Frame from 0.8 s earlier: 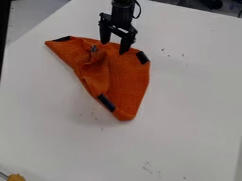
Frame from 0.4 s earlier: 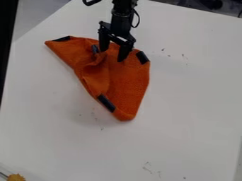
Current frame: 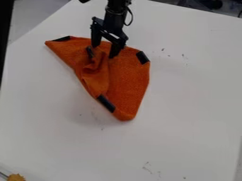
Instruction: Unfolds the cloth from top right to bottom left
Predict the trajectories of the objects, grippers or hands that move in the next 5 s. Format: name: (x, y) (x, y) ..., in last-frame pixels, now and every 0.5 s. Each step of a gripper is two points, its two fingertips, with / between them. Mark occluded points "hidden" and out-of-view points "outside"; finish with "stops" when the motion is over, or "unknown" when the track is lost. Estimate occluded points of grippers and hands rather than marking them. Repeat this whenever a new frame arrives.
orange cloth: (108, 72) (108, 72) (108, 72) (108, 72) (108, 72) (107, 72) (107, 73) (100, 76) (90, 81) (83, 84) (79, 86)
black robot gripper: (95, 47)/(111, 58) (77, 40)/(96, 51) (69, 38)/(88, 49) (73, 44)/(91, 54) (77, 50)/(95, 59) (82, 51)/(91, 56) (85, 53)/(88, 54) (66, 43)/(69, 44) (35, 60)/(38, 62) (13, 81)/(17, 82) (7, 92)/(11, 93)

